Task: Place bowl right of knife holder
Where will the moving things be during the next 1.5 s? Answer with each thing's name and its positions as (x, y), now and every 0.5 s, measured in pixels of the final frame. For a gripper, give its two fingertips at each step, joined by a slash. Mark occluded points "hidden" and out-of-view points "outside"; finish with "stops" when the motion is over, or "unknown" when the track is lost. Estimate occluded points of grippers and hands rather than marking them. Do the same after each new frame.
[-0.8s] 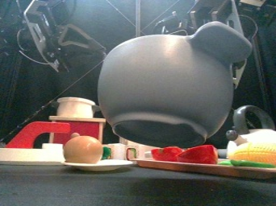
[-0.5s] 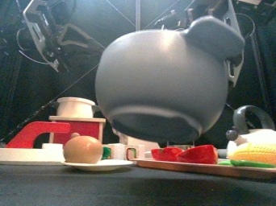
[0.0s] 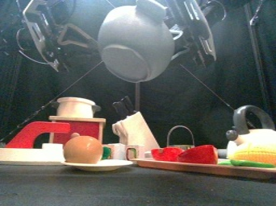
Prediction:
grey bowl with handles: (136, 42) (147, 68) (157, 95) (166, 123)
right gripper: (156, 51)/(163, 63) (163, 71)/(168, 78) (170, 93)/(174, 96) (179, 121)/(182, 123)

